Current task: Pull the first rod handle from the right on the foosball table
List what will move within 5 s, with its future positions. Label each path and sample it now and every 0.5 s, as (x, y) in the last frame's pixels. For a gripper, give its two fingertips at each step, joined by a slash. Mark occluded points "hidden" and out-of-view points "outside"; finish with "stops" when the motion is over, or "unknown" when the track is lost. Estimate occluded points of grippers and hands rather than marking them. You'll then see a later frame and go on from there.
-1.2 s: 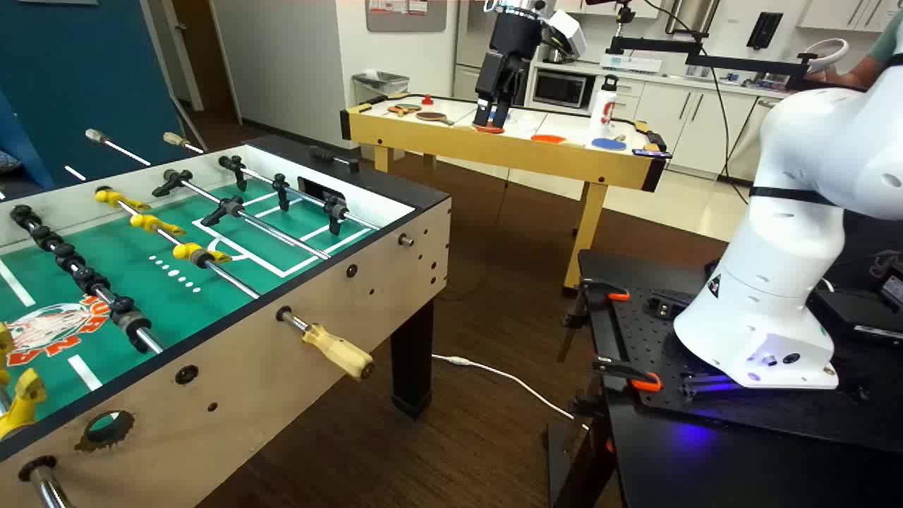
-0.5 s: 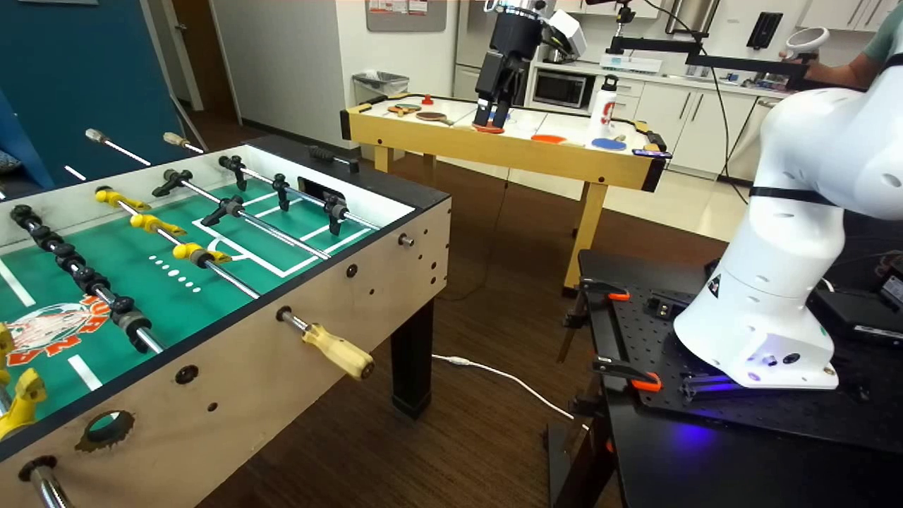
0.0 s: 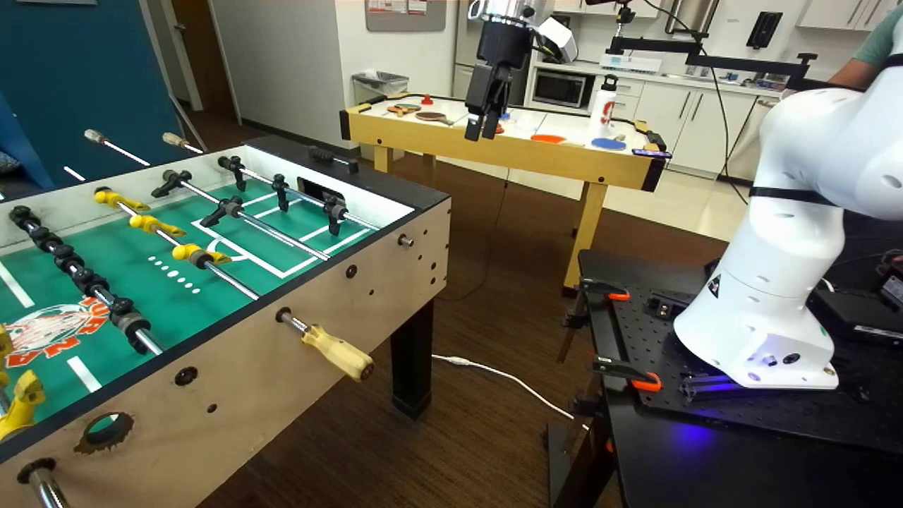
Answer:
wooden foosball rod handle: (339, 351) (339, 351) (339, 351) (339, 351) (339, 351) (339, 351) (339, 351) (339, 351) (340, 352) (347, 358) (375, 379)
gripper: (485, 137)/(471, 139) (437, 203)/(417, 217) (406, 254)/(384, 277) (403, 256)/(380, 279) (386, 281)/(358, 306) (362, 302)/(328, 328) (346, 319)/(306, 344) (341, 332)/(309, 351) (334, 339)/(319, 348) (340, 345)/(325, 355) (365, 363)/(351, 375)

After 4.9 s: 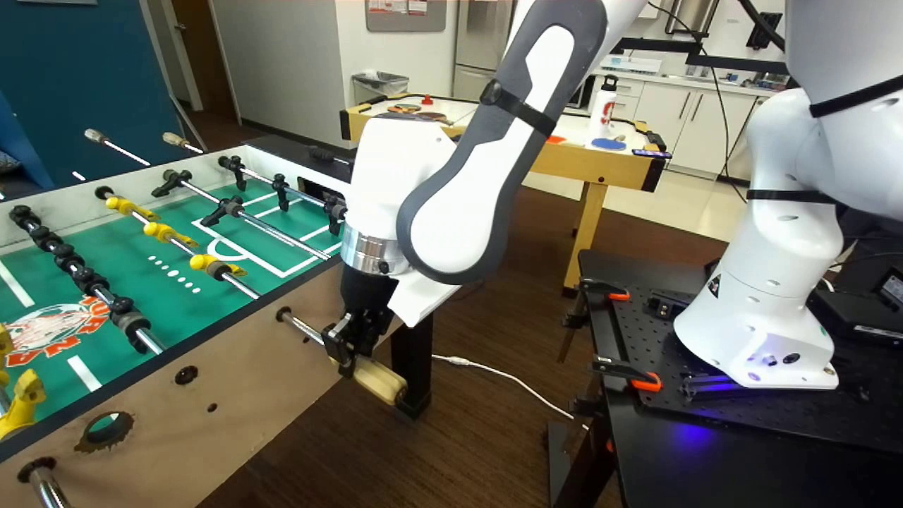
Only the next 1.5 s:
wooden foosball rod handle: (370, 375) (407, 403) (437, 419) (439, 419)
gripper: (361, 360)/(347, 372) (395, 385)/(382, 399) (425, 412)/(405, 442) (448, 366)/(420, 406)

